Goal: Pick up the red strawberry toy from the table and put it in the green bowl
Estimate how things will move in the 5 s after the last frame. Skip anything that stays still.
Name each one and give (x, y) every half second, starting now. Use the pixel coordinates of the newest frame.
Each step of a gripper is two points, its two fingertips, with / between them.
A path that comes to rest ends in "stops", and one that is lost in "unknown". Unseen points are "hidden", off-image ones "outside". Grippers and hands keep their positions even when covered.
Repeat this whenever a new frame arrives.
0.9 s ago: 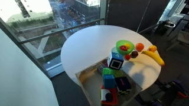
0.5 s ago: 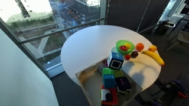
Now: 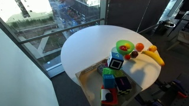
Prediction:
gripper: (183, 10)/(178, 19) (170, 22)/(165, 29) (159, 30)/(154, 36) (157, 32)/(152, 37) (156, 35)/(150, 41) (151, 43)/(144, 48) (147, 49)/(139, 54) (144, 52)/(135, 57) (140, 53)/(131, 57) (136, 53)/(128, 57) (133, 53)/(124, 57)

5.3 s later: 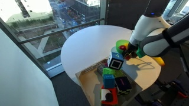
red strawberry toy: (127, 57) (127, 56) (128, 56) (130, 49) (130, 44) (129, 42) (130, 47) stops
gripper: (132, 54)/(123, 58) (129, 56)/(125, 59) (130, 55)/(125, 57) (132, 49)/(127, 51) (132, 44)/(128, 45) (131, 42)/(126, 43) (132, 40)/(124, 42) (135, 42)/(126, 45) (141, 44)/(132, 48) (148, 45)/(141, 50) (152, 44)/(145, 49)

